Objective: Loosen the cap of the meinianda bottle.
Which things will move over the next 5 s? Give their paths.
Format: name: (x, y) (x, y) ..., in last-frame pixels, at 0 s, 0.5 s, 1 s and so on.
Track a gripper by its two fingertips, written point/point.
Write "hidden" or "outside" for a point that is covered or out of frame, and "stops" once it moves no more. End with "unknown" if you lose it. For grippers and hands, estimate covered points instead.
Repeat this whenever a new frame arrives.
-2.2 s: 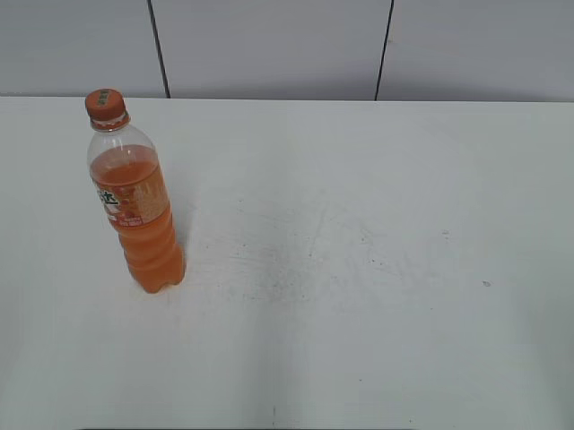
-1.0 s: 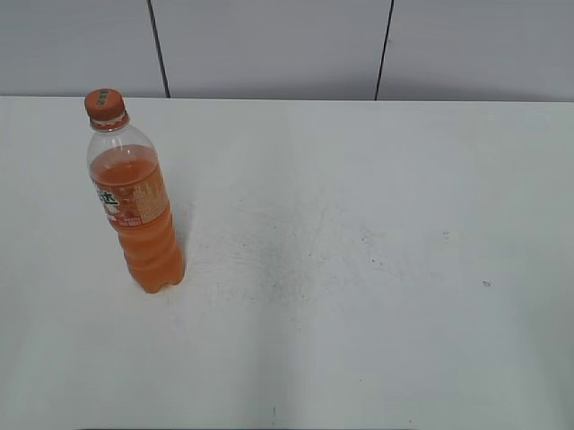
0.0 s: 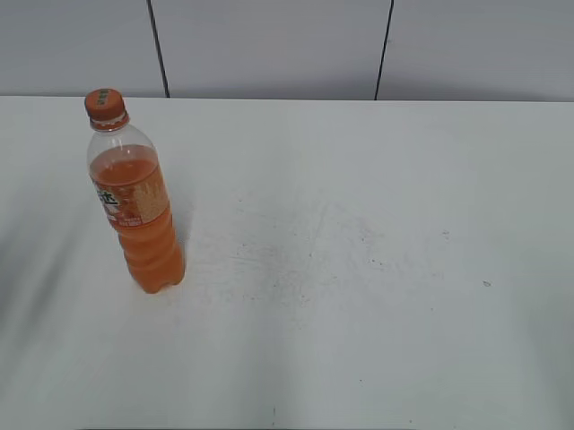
orange soda bottle: (137, 200) (137, 200) (137, 200) (137, 200) (137, 200) (137, 200) (137, 200) (138, 200) (152, 203) (218, 184) (290, 184)
orange bottle cap: (105, 104) (105, 104) (105, 104) (105, 104) (105, 104) (105, 104) (105, 104) (106, 103) (126, 103) (198, 83) (286, 90)
robot's left gripper: outside outside outside/(47, 233) (52, 229)/(93, 264) (110, 215)/(127, 251) (135, 209)/(141, 244) (153, 213)/(154, 249) (171, 219)/(170, 250) (179, 222)/(178, 248) (239, 215)/(239, 242) (339, 196)/(341, 226)

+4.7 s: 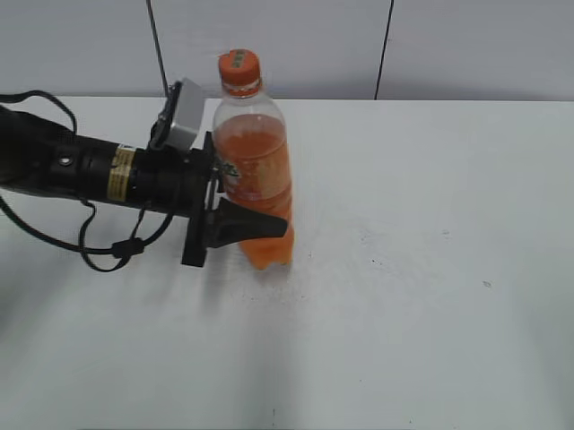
orange soda bottle: (256, 168) (313, 194) (303, 191) stops
orange bottle cap: (239, 67) (319, 106) (304, 101) (299, 99) (299, 99) (299, 100) (299, 101) (298, 100) stops
robot's left gripper: (292, 192)/(292, 221) (341, 213)/(344, 241) (325, 207)/(328, 234) (326, 209)/(329, 235) stops
robot's right gripper: outside outside outside outside outside outside outside outside outside (461, 31)/(519, 47) (313, 58)/(370, 72)

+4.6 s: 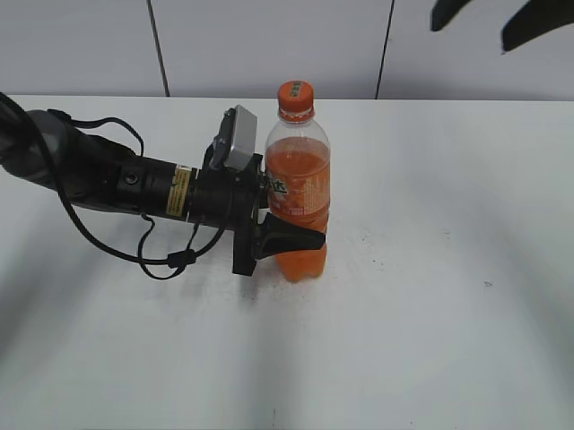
orange bottle cap: (296, 96) (297, 96) (298, 97) (299, 98) (300, 98) (301, 98) (303, 95) (311, 81) (319, 66) (444, 83) (540, 193)
robot's right gripper: (438, 28)/(495, 44) (305, 66)/(362, 79) (294, 75)/(351, 87) (280, 78)/(337, 90) (267, 103)/(323, 107) (284, 105)/(312, 106) (290, 112)/(308, 99) (295, 120)/(298, 99) (304, 81)/(308, 57) (410, 65)/(431, 54) (533, 207)/(557, 206)

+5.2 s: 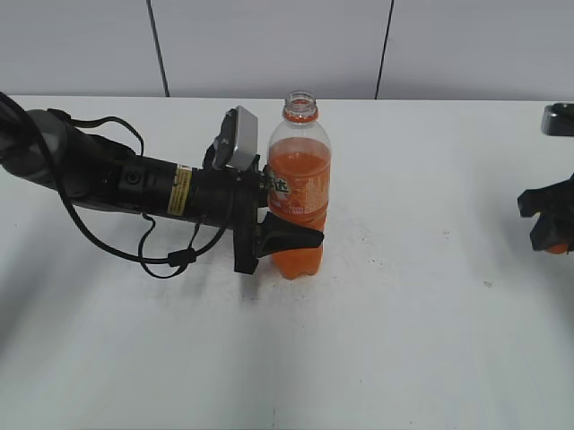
orange bottle cap: (556, 242) (542, 256) (527, 270) (513, 284) stops
robot's left gripper: (326, 208)/(329, 234) (326, 207)/(330, 233) (326, 207)/(330, 233) (326, 207)/(330, 233) (330, 195)/(336, 232) (335, 153)/(340, 193) (338, 55)/(345, 105) outside outside/(99, 14) (2, 132)/(59, 134) outside
robot's right gripper: (535, 245)/(559, 245) (514, 280)/(537, 280) (512, 283)/(534, 283) (496, 286)/(543, 290) (497, 223)/(546, 230) (506, 160)/(556, 167) (535, 80)/outside (567, 67)/outside (570, 94)/outside outside outside

